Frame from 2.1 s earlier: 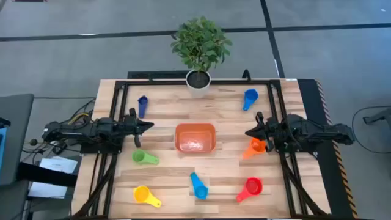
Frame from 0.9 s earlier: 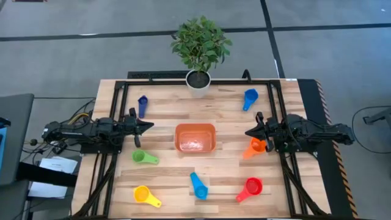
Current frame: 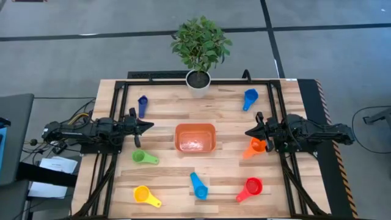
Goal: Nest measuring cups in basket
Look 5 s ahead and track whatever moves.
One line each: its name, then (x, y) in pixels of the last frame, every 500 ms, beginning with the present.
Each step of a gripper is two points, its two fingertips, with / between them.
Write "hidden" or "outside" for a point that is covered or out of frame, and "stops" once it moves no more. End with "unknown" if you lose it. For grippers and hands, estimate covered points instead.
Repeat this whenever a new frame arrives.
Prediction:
robot's left gripper: (154, 124)/(154, 124) (154, 124)/(154, 124) (155, 120)/(155, 120) (169, 121)/(169, 121) (186, 122)/(187, 124) (200, 129)/(202, 132) (199, 146)/(200, 150) (199, 146)/(200, 150) (218, 148)/(219, 152) (241, 162)/(242, 167) (239, 184)/(240, 189)
robot's right gripper: (246, 134)/(245, 133) (246, 134)/(245, 133) (246, 133)/(245, 131) (249, 115)/(249, 115) (244, 119)/(243, 118) (235, 123)/(236, 123) (238, 146)/(241, 146) (257, 169)/(260, 168) (265, 180)/(274, 177) (272, 185)/(280, 181) (271, 187)/(278, 183)

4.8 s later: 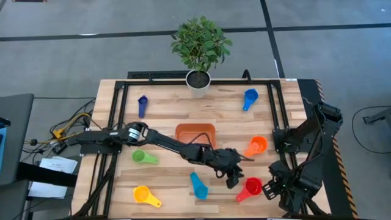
red measuring cup: (250, 189) (250, 189) (250, 189) (250, 189) (250, 189) (250, 189) (249, 189) (248, 189) (246, 189) (243, 188) (243, 185)
robot's left gripper: (243, 173)/(244, 178) (237, 187)/(238, 192) (241, 188)/(242, 192) (239, 192)/(240, 196) (238, 193)/(239, 198) (237, 194)/(238, 198) (238, 192)/(239, 196) (237, 192)/(238, 196) (236, 194)/(237, 198) (234, 197)/(235, 197) (237, 193)/(237, 193)
robot's right gripper: (272, 186)/(280, 182) (265, 192)/(274, 188) (260, 192)/(269, 188) (256, 187)/(265, 184) (253, 187)/(261, 184) (254, 188)/(260, 185) (264, 183)/(270, 180) (262, 187)/(264, 186) (255, 188)/(258, 187) (254, 187)/(257, 186) (259, 182)/(262, 181)

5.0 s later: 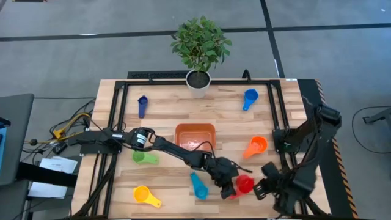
red measuring cup: (243, 185) (251, 159) (255, 148) stops
robot's left gripper: (237, 193)/(237, 193) (245, 167)/(245, 167) (249, 147)/(249, 147) (252, 151)/(252, 151) (251, 152)/(251, 152) (251, 149)/(252, 150) (251, 146)/(252, 147) (252, 134)/(253, 135) (249, 114)/(250, 116) (241, 105)/(244, 110) (243, 101)/(247, 107)
robot's right gripper: (259, 182)/(262, 181) (265, 169)/(268, 168) (262, 165)/(265, 164) (262, 159)/(265, 158) (261, 159)/(264, 158) (261, 158)/(264, 157) (261, 159)/(264, 158) (263, 162)/(266, 161) (257, 146)/(260, 144) (253, 110)/(255, 109) (249, 110)/(256, 109)

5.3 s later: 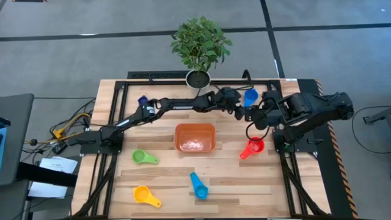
blue measuring cup: (250, 99) (250, 99) (250, 99) (250, 99) (250, 99) (248, 100) (249, 110) (251, 129) (252, 149) (254, 149) (256, 150)
robot's left gripper: (241, 101)/(246, 107) (241, 103)/(246, 109) (234, 108)/(238, 114) (221, 112)/(224, 117) (216, 114)/(219, 119) (215, 115)/(218, 120) (218, 113)/(220, 119) (221, 113)/(222, 120) stops
robot's right gripper: (249, 110)/(258, 109) (251, 111)/(261, 112) (250, 102)/(258, 103) (251, 96)/(257, 98) (252, 96)/(257, 97) (254, 98)/(255, 98) (255, 101)/(255, 101) (263, 126)/(263, 126) (260, 142)/(260, 142) (266, 141)/(266, 141) (263, 143)/(266, 143)

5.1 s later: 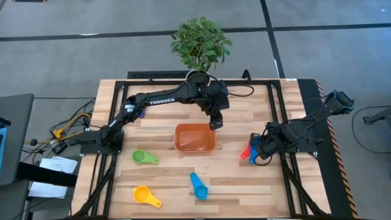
robot's left gripper: (221, 115)/(223, 121) (219, 117)/(220, 124) (220, 117)/(220, 123) (219, 117)/(219, 123) (228, 124)/(227, 130) (236, 128)/(235, 135) (241, 133)/(240, 139) (236, 135)/(236, 142) (238, 139)/(237, 146) (236, 140)/(235, 146) (230, 124)/(230, 130)
robot's right gripper: (262, 143)/(266, 144) (261, 155)/(266, 155) (260, 162)/(262, 162) (247, 161)/(250, 161) (251, 153)/(253, 153) (255, 158)/(257, 158) (254, 156)/(256, 156) (249, 158)/(251, 158) (245, 154)/(247, 153) (244, 153)/(246, 153) (251, 140)/(252, 139)

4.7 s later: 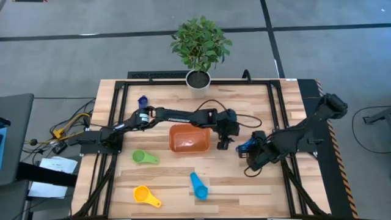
robot's left gripper: (236, 134)/(235, 141) (216, 121)/(218, 127) (206, 143)/(206, 151) (191, 165)/(192, 173) (213, 149)/(215, 159) (187, 145)/(188, 149) (156, 167)/(156, 170) (136, 177)/(139, 180) (136, 179)/(142, 184) (136, 187)/(140, 192) (143, 187)/(143, 187)
robot's right gripper: (248, 149)/(250, 149) (251, 137)/(253, 137) (248, 137)/(250, 136) (249, 143)/(251, 142) (247, 141)/(248, 140) (243, 136)/(245, 135) (241, 136)/(242, 135) (233, 131)/(234, 131) (226, 136)/(227, 136) stops

